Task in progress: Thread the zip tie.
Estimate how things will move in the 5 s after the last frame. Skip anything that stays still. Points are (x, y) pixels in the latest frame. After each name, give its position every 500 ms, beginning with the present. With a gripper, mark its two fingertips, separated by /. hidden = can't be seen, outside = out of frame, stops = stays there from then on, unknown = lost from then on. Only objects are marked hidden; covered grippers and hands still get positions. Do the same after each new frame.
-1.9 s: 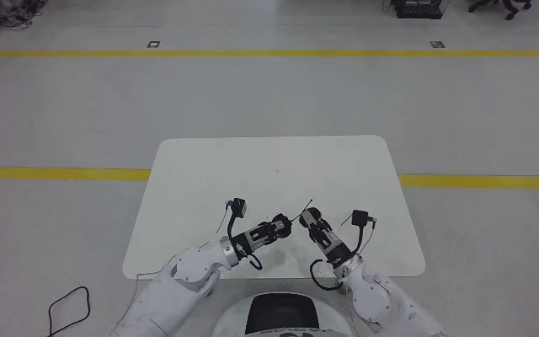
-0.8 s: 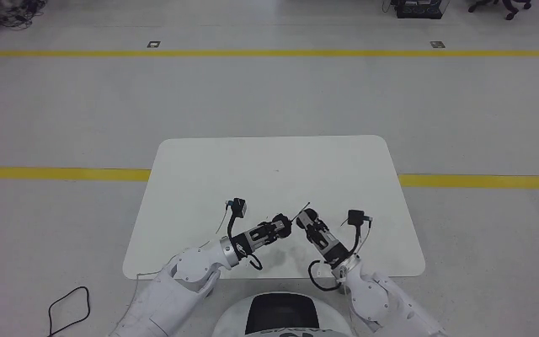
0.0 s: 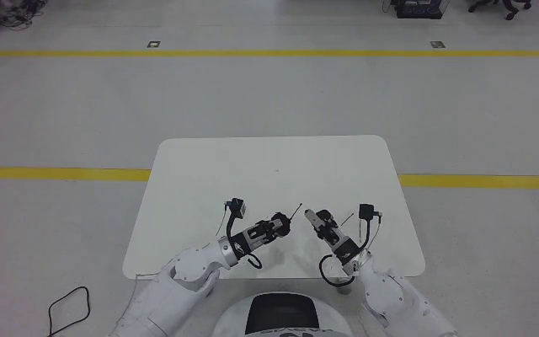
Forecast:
black zip tie: (294, 215) (287, 213) (286, 214) (292, 223) (295, 226) stops
robot's left gripper: (288, 219)/(288, 219) (281, 218)/(281, 218) (280, 220)/(280, 219) (288, 229)/(288, 229) (291, 232)/(291, 232) (296, 234)/(295, 234) (294, 231)/(293, 231) (294, 230)/(293, 230) (294, 232)/(294, 232) stops
robot's right gripper: (307, 212)/(317, 214) (313, 209)/(310, 222) (310, 215)/(304, 230) (319, 222)/(301, 244) (326, 219)/(299, 247) (326, 216)/(296, 248) (320, 220)/(295, 248) (308, 229)/(297, 242) (305, 232)/(300, 238) stops

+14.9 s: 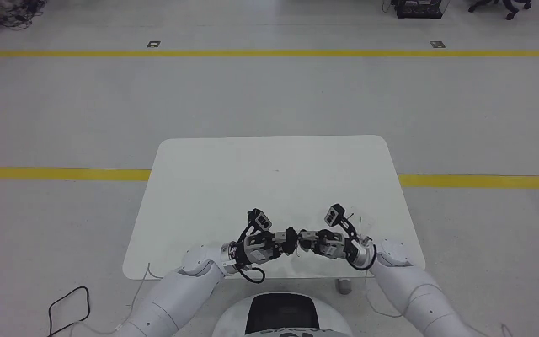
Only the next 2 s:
black zip tie: (297, 243) (293, 234) (290, 229) (286, 219) (286, 220)
robot's left gripper: (297, 236)/(297, 235) (291, 224)/(291, 224) (286, 219)/(286, 218) (280, 209)/(280, 209) (280, 210)/(280, 209)
robot's right gripper: (297, 234)/(297, 235) (313, 215)/(299, 238) (334, 208)/(315, 229) (348, 197)/(327, 216) (349, 197)/(327, 216)

